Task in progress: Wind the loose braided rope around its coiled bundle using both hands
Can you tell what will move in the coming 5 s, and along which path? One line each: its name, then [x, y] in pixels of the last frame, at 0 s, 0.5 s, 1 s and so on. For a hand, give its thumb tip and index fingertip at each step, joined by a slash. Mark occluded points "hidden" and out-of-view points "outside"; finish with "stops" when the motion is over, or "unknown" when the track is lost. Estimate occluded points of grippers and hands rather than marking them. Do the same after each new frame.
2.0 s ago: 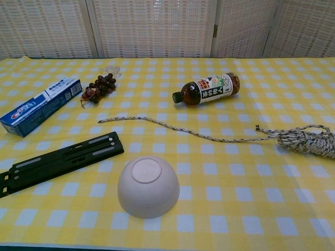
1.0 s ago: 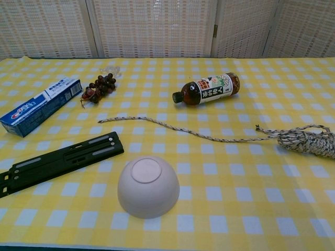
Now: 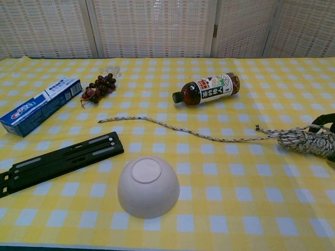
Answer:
braided rope bundle: [304, 141] [303, 140] [301, 138] [294, 117] [288, 91] [290, 87] [292, 88] stops
left robot hand: outside outside outside outside [28, 84]/[40, 61] [84, 102]/[95, 86] [106, 113]/[113, 102] [111, 117]/[114, 109] [113, 121]/[115, 114] [113, 122]/[115, 117] [111, 117]/[113, 114]
right robot hand: [328, 158]/[310, 131] [325, 155]/[311, 131] [320, 149]/[313, 130] [310, 126]/[302, 107] [300, 99]/[291, 80] [303, 94]/[293, 77] [305, 95]/[296, 78] [307, 94]/[298, 77] [308, 94]/[299, 77] [309, 95]/[300, 78] [307, 96]/[299, 79]

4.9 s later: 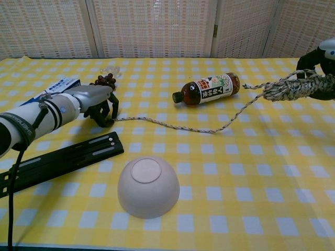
braided rope bundle: [295, 88] [285, 90] [221, 108] [172, 122] [139, 101] [167, 48] [196, 13] [207, 11] [216, 17] [195, 43] [163, 80]
left robot hand: [113, 122]/[114, 118] [105, 100]/[106, 96] [94, 45]/[96, 40] [126, 12]/[128, 8] [156, 17]/[158, 12] [117, 48]/[121, 44] [78, 90]/[81, 86] [75, 97]/[78, 93] [77, 95]/[80, 92] [86, 70]/[88, 66] [122, 40]/[125, 36]
right robot hand: [309, 96]/[301, 79] [296, 97]/[289, 79] [233, 118]/[222, 91] [184, 134]/[174, 105] [145, 114]/[145, 88] [165, 59]/[174, 33] [191, 15]/[204, 2] [205, 3]/[217, 0] [214, 1]/[222, 0] [198, 48]/[201, 19] [168, 90]/[167, 60]

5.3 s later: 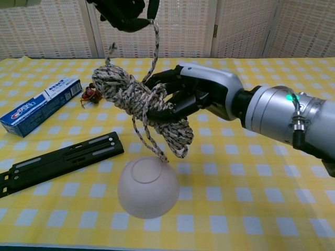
braided rope bundle: [142, 104] [156, 76] [191, 30] [206, 18] [191, 40] [160, 78] [144, 97] [152, 72] [168, 39] [177, 24] [185, 31]
left robot hand: [148, 22]/[151, 18] [140, 37]/[143, 32] [94, 68]/[97, 64] [77, 84]/[80, 80] [90, 72]/[93, 69] [121, 53]/[124, 49] [152, 38]/[155, 35] [150, 45]/[153, 41] [121, 62]/[125, 58] [103, 71]/[105, 67] [93, 70]/[104, 52]
right robot hand: [148, 114]/[145, 87] [155, 83]/[161, 63] [189, 30]/[202, 19] [202, 13]/[215, 2] [190, 43]/[200, 18] [167, 92]/[169, 57] [148, 109]/[150, 83] [148, 78]/[160, 61] [161, 39]/[179, 27] [169, 20]/[189, 9] [178, 29]/[193, 13]

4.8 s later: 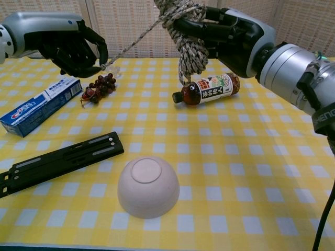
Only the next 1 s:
braided rope bundle: [183, 27] [187, 36] [198, 42]
left robot hand: [100, 68]/[103, 65] [83, 71]/[104, 33] [10, 66]/[23, 25]
right robot hand: [175, 24]/[193, 10] [182, 38]/[195, 17] [193, 45]/[205, 22]

